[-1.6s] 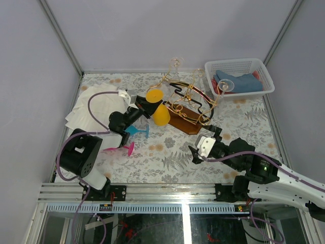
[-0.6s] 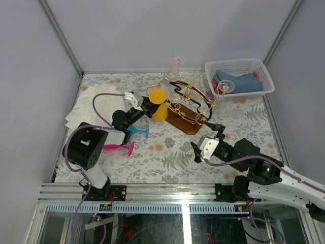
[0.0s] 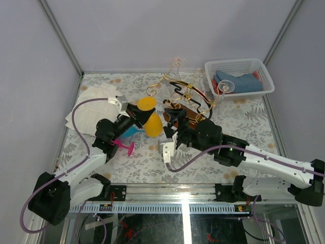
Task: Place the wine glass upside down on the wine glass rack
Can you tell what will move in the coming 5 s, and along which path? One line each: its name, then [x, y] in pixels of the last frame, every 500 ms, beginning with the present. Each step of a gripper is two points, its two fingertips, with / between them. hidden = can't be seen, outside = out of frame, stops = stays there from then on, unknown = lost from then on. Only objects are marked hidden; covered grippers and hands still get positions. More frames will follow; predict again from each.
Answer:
yellow wine glass: [151, 118] [152, 124] [153, 130] [152, 130] [152, 129] [154, 127] [156, 123] [159, 114] [160, 107] [159, 104] [157, 101]
robot's left gripper: [153, 105]/[154, 106] [158, 118]/[158, 118] [158, 119]/[159, 120] [158, 120]/[159, 121] [158, 118]/[159, 119] [160, 118]/[161, 119] [161, 109]/[162, 110] [162, 100]/[163, 101] [163, 96]/[164, 97] [162, 93]/[162, 94] [159, 89]/[160, 90]
robot's right gripper: [164, 127]/[164, 110] [155, 122]/[153, 112] [153, 121]/[151, 114] [153, 117]/[153, 117] [155, 114]/[155, 114] [163, 119]/[164, 106] [186, 133]/[195, 112] [189, 141]/[199, 120] stops

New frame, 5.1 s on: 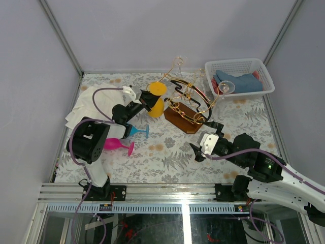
yellow wine glass: [156, 101] [154, 98] [152, 96] [149, 93] [145, 96] [151, 112] [165, 121] [168, 115] [165, 110] [161, 104] [158, 103]
clear wine glass: [221, 101] [219, 104] [217, 107] [215, 109] [214, 110] stops
clear wine glass: [178, 74] [180, 73] [182, 73] [184, 73] stops
robot's left gripper: [158, 88]/[159, 89] [156, 86]/[157, 87] [152, 83]/[153, 83] [146, 79]/[147, 80] [144, 82]/[145, 82] [152, 102]/[153, 103] [170, 111]/[171, 112] [172, 104]/[173, 105] [168, 97]/[169, 97] [163, 92]/[164, 93] [158, 90]/[159, 91]

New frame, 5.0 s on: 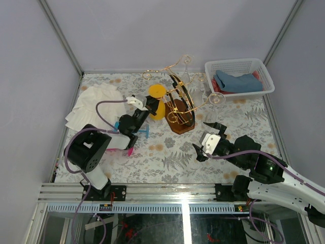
yellow wine glass: [157, 103] [154, 109] [160, 107] stops
blue wine glass: [131, 130] [131, 130] [131, 130] [131, 130] [131, 130] [131, 130] [131, 130] [131, 130] [129, 130] [125, 124] [120, 111]
robot's left gripper: [157, 91]/[159, 91] [156, 96]/[157, 96] [161, 98]/[164, 101] [148, 101]/[157, 107] [130, 111]/[142, 108] [126, 127]/[137, 115] [124, 137]/[134, 123] [126, 137]/[135, 122] [126, 135]/[133, 125] [123, 130]/[129, 121] [123, 118]/[127, 111]
robot's right gripper: [193, 143]/[203, 123] [192, 143]/[202, 123] [192, 143]/[202, 123] [193, 142]/[204, 122] [194, 143]/[205, 124] [195, 144]/[208, 126] [196, 145]/[208, 127] [196, 145]/[209, 127] [197, 146]/[210, 128] [198, 145]/[211, 127] [201, 140]/[217, 124]

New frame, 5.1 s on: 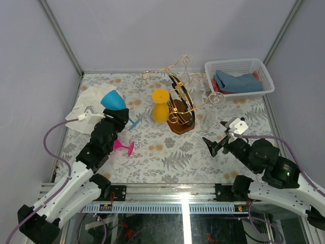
blue wine glass: [119, 107] [146, 115] [153, 110] [156, 110] [156, 110] [157, 110] [156, 110] [154, 111] [145, 119] [139, 121] [137, 132]
robot's left gripper: [123, 114]/[128, 109] [134, 104]/[139, 101] [129, 109]/[137, 103] [128, 119]/[139, 109] [137, 118]/[148, 108] [146, 111]/[155, 101] [146, 110]/[156, 100] [147, 110]/[157, 101] [137, 116]/[146, 108] [130, 117]/[138, 109] [131, 126]/[139, 119]
robot's right gripper: [203, 137]/[220, 122] [197, 133]/[213, 113] [187, 133]/[201, 112] [193, 134]/[208, 114] [194, 136]/[209, 116] [195, 136]/[210, 117] [196, 137]/[210, 118] [198, 137]/[213, 118] [200, 136]/[216, 117] [192, 142]/[202, 120] [169, 134]/[173, 118]

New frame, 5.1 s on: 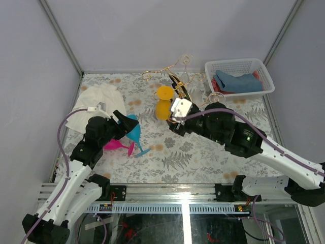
yellow wine glass: [164, 104] [164, 104] [164, 107] [166, 112] [167, 117] [157, 128] [142, 141] [148, 145] [163, 151] [175, 157] [173, 156]
blue wine glass: [135, 133] [134, 133] [136, 133] [140, 134] [145, 134] [153, 134] [161, 133] [167, 136] [171, 140] stops
pink wine glass: [114, 143] [114, 143] [114, 143] [114, 143] [114, 143] [114, 144] [113, 145] [110, 149] [107, 156] [106, 158] [108, 155]
robot's left gripper: [129, 128]/[138, 122] [127, 127]/[137, 121] [131, 127]/[140, 122] [134, 128]/[143, 124] [134, 130]/[144, 126] [129, 128]/[141, 126] [128, 130]/[140, 128] [133, 132]/[143, 133] [142, 135]/[149, 142] [160, 148]/[164, 156] [166, 150]/[166, 150]
robot's right gripper: [167, 121]/[174, 107] [166, 116]/[171, 106] [155, 164]/[154, 146] [145, 167]/[143, 156] [143, 159]/[143, 159] [153, 157]/[153, 157] [160, 155]/[160, 155] [163, 157]/[163, 157] [166, 158]/[166, 158] [168, 155]/[168, 155] [168, 153]/[168, 153]

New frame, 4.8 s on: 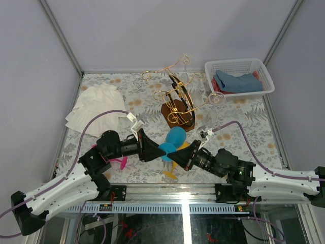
yellow wine glass: [177, 158] [165, 153] [154, 148] [147, 145] [154, 148] [164, 154] [171, 156] [173, 155] [170, 154] [162, 150] [156, 147]
blue wine glass: [173, 143] [167, 142] [164, 141] [166, 139] [167, 140] [168, 139] [181, 140] [192, 140] [192, 143] [187, 138] [185, 132]
robot's left gripper: [165, 149]/[167, 152] [165, 149]/[165, 149] [164, 147]/[164, 147] [164, 142]/[164, 142] [165, 142]/[165, 142] [164, 141]/[165, 141] [154, 131]/[160, 133] [143, 129]/[153, 131] [141, 130]/[153, 133] [140, 130]/[153, 134] [140, 132]/[153, 136]
robot's right gripper: [168, 154]/[168, 154] [169, 159]/[174, 151] [175, 162]/[181, 148] [167, 151]/[173, 139] [161, 140]/[166, 134] [162, 135]/[163, 135] [176, 134]/[177, 133] [192, 130]/[192, 129] [189, 138]/[189, 138] [183, 133]/[184, 133] [183, 124]/[184, 124]

